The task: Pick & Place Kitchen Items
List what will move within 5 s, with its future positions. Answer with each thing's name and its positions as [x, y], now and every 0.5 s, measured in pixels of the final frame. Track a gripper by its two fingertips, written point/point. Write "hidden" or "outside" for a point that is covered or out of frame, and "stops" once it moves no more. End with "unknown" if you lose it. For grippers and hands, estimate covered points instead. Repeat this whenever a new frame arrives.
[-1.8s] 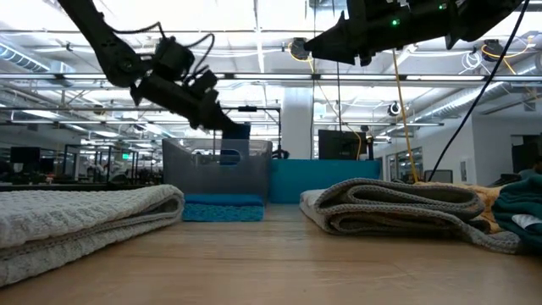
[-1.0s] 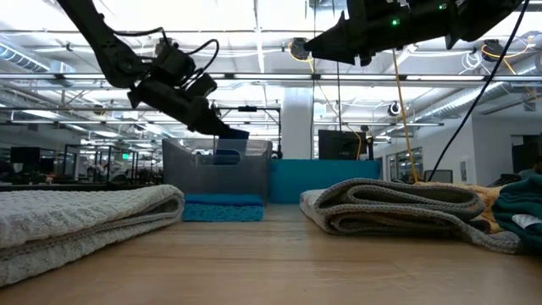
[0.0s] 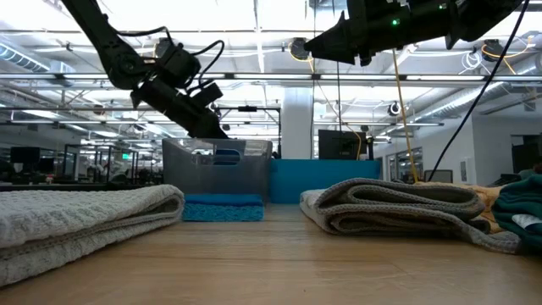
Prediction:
blue sponge: [227, 168] [226, 169] [224, 180] [224, 180] [224, 180] [224, 180] [224, 180] [224, 180] hidden [224, 180] hidden
blue sponge: [223, 208] [223, 208] [223, 208] [223, 208] [223, 208] [223, 208] [223, 208] [222, 208] [227, 210] [234, 211] [233, 211]
robot's left gripper: [234, 145]/[236, 146] [230, 145]/[234, 149] [227, 144]/[232, 149] [231, 139]/[237, 144] [255, 86]/[257, 78] [239, 64]/[231, 52] [236, 94]/[234, 75] [246, 183]/[247, 181] [236, 189]/[231, 168] [247, 158]/[243, 154] [247, 209]/[247, 212]
robot's right gripper: [310, 48]/[316, 54] [310, 48]/[316, 54] [310, 48]/[316, 54] [310, 48]/[316, 54] [311, 46]/[316, 53] [324, 2]/[321, 12] outside outside stops

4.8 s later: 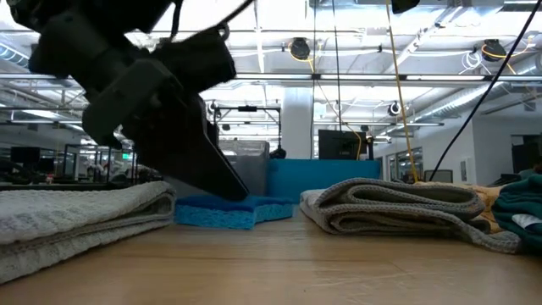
blue sponge: [234, 211] [232, 211] [231, 210] [229, 210] [231, 210] [235, 210] [235, 209] [254, 154] [284, 93] [294, 60] [299, 33]
robot's left gripper: [249, 193]/[247, 194] [232, 222]/[230, 229] [237, 216]/[237, 216] [231, 140]/[235, 126] [199, 211]/[216, 195] [202, 221]/[212, 211] [214, 213]/[215, 213] [241, 143]/[241, 143] [267, 91]/[267, 90] [285, 36]/[285, 36] [284, 33]/[284, 33]
robot's right gripper: outside outside outside outside outside outside outside outside outside/[360, 1] [351, 27]/[347, 44] [312, 40]/[310, 56]

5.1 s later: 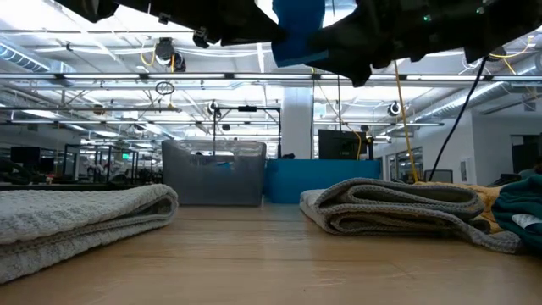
blue sponge: [300, 27] [299, 28] [298, 31] [298, 35] [297, 41] [298, 43] [284, 34] [259, 49] [243, 107] [227, 165] [225, 173]
robot's left gripper: [284, 32]/[285, 31] [285, 33]/[285, 33] [275, 9]/[280, 4] outside [294, 26]/outside [296, 25]/[298, 18] [278, 0]/outside [256, 41]/[256, 40] [245, 114]/[245, 114] [240, 153]/[241, 152] [228, 151]/[235, 154]
robot's right gripper: [306, 41]/[306, 57] [297, 47]/[298, 57] [298, 50]/[298, 50] [299, 58]/[299, 58] [300, 63]/[300, 63] [300, 62]/[300, 62] [312, 50]/[310, 62] [346, 28]/[338, 47] [351, 37]/[343, 52] stops

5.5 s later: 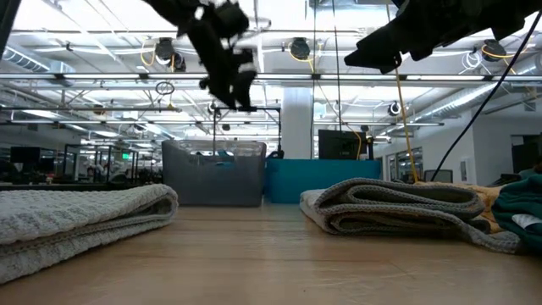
robot's left gripper: [237, 109]/[251, 110] [221, 22]/[227, 4] [161, 45]/[160, 26] [146, 78]/[144, 62] [148, 94]/[145, 80] stops
robot's right gripper: [353, 43]/[344, 56] [354, 41]/[345, 56] [354, 36]/[347, 53] [354, 36]/[347, 52] [354, 36]/[347, 53] [354, 36]/[347, 53] [389, 77]/[379, 90] [431, 138]/[420, 148] [450, 176]/[438, 185] [471, 188]/[456, 200] [455, 195]/[450, 197]

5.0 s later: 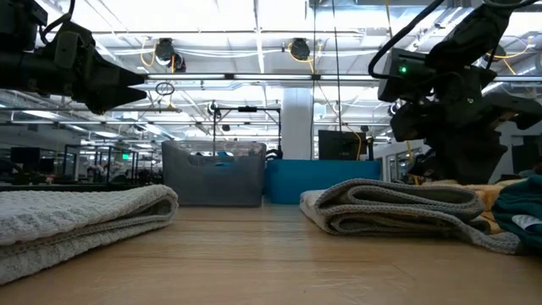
folded yellow cloth: [466, 203] [462, 190] [440, 158] [368, 134] [336, 121] [324, 130] [322, 145] [317, 151] [313, 160] hidden hidden
robot's right gripper: [455, 195]/[450, 197] [440, 170]/[440, 170] [412, 114]/[412, 114] [359, 91]/[359, 91] [333, 70]/[333, 70] [327, 104]/[327, 104] [314, 139]/[314, 138] [309, 156]/[309, 156] [309, 151]/[309, 151] [310, 154]/[307, 147] [306, 145]/[305, 131]

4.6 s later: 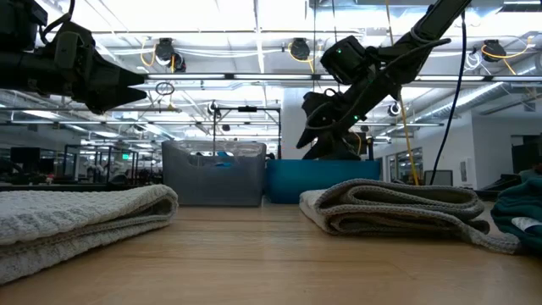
robot's right gripper: [308, 153]/[305, 144] [307, 143]/[306, 130] [307, 112]/[307, 110] [355, 59]/[351, 69] [406, 6]/[387, 24] outside/[403, 7] outside outside outside [377, 19]/[369, 37] [339, 60]/[333, 68]

